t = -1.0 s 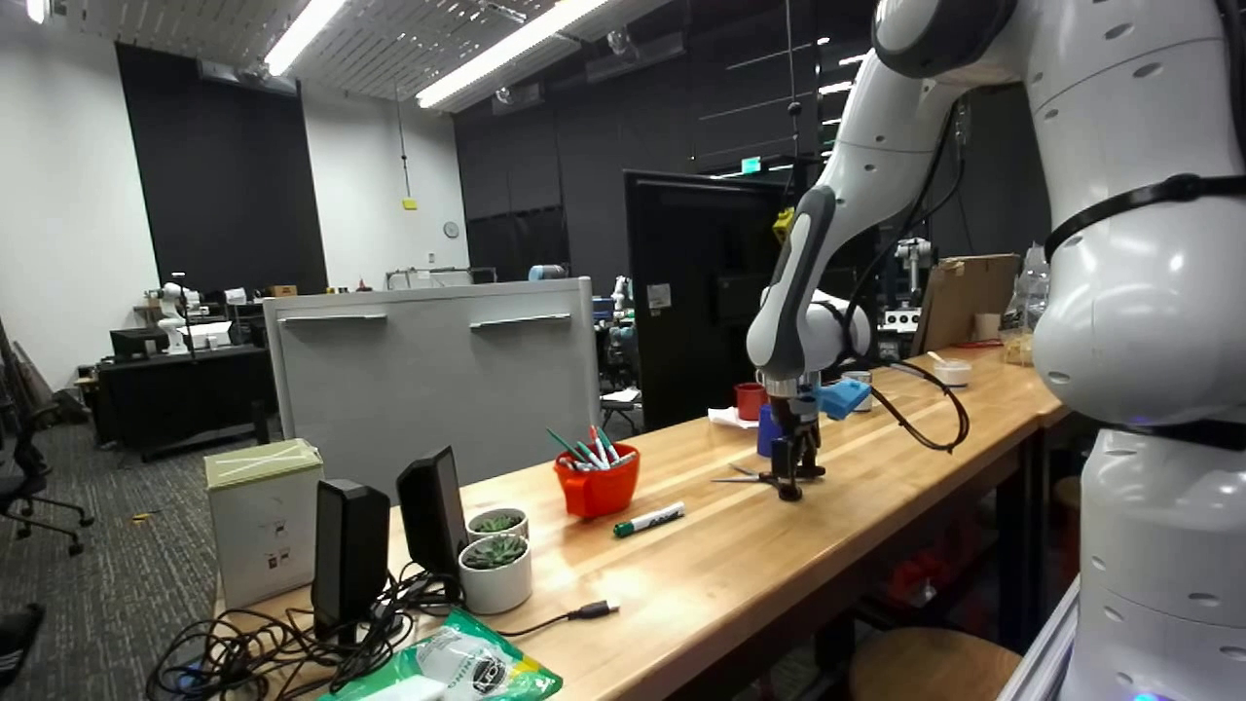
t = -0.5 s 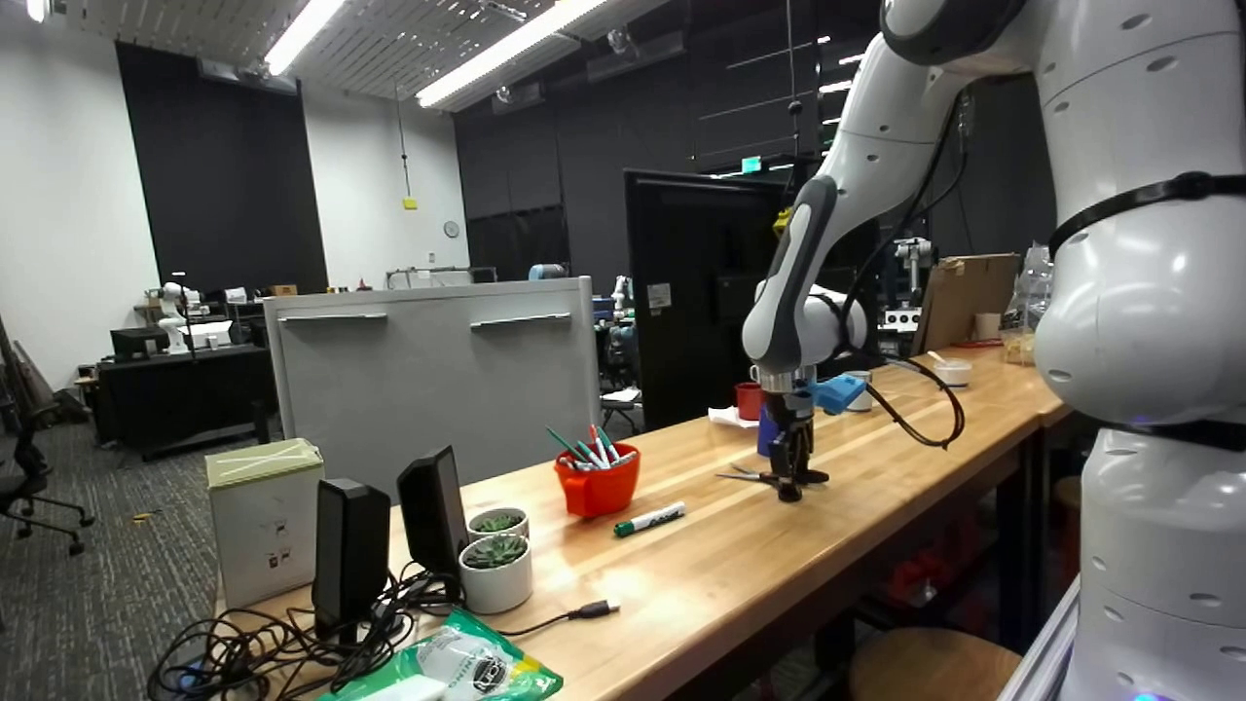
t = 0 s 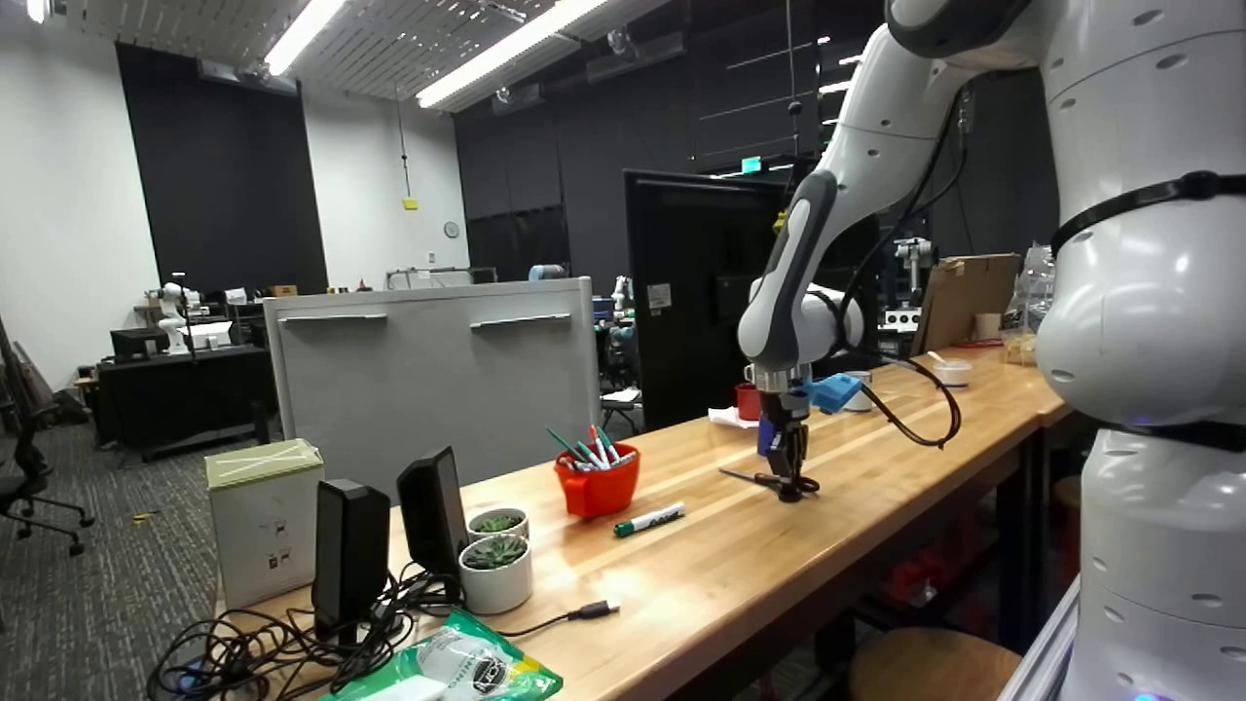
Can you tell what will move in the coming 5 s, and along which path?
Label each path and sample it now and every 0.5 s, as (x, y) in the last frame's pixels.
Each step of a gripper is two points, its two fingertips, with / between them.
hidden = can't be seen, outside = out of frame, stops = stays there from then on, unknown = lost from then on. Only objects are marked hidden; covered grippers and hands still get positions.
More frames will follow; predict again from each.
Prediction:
gripper: (794, 491)/(789, 497) (799, 486)/(790, 497) (798, 487)/(789, 497) (795, 490)/(789, 497) (796, 489)/(790, 497) (794, 491)/(789, 497) (794, 491)/(789, 497) (794, 491)/(789, 497) (791, 488)/(786, 494) (786, 472)/(782, 478) (782, 469)/(778, 476)

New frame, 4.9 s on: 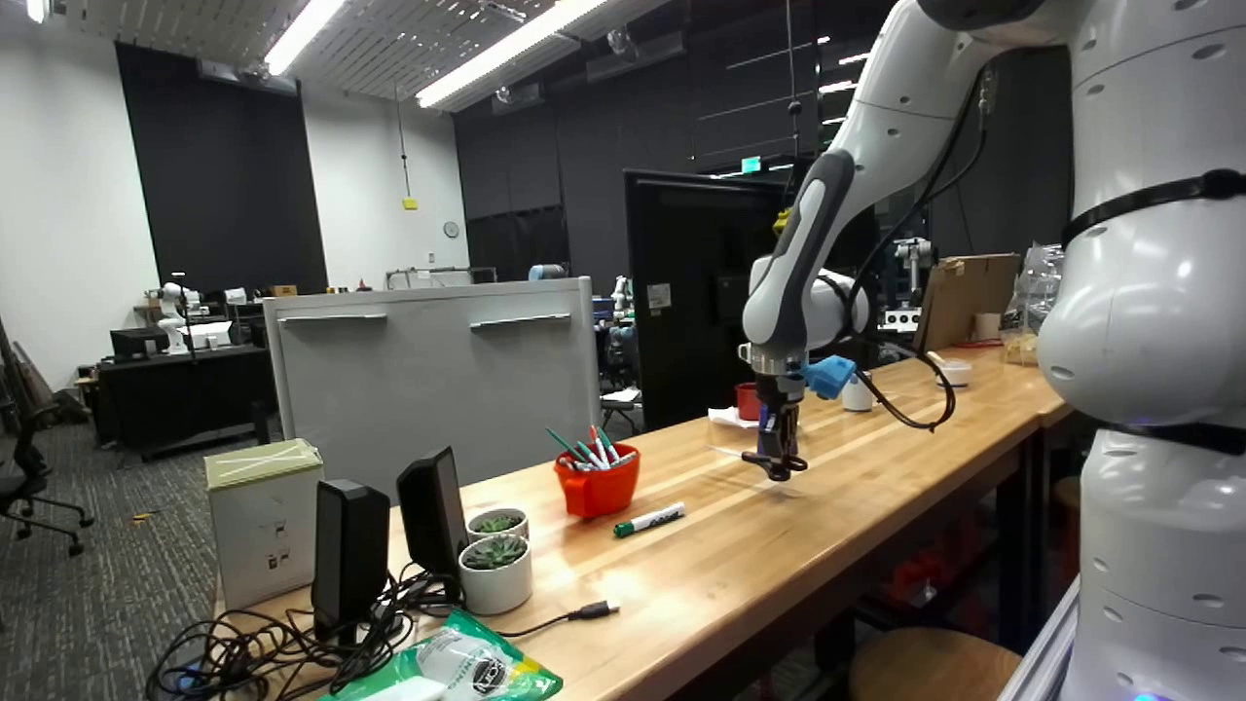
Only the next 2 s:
black-handled scissors: (773, 461) (766, 470) (760, 479) (753, 487) (753, 487)
gripper: (783, 469)/(779, 476) (780, 467)/(773, 478) (778, 466)/(771, 475) (778, 443)/(764, 460) (781, 428)/(757, 445)

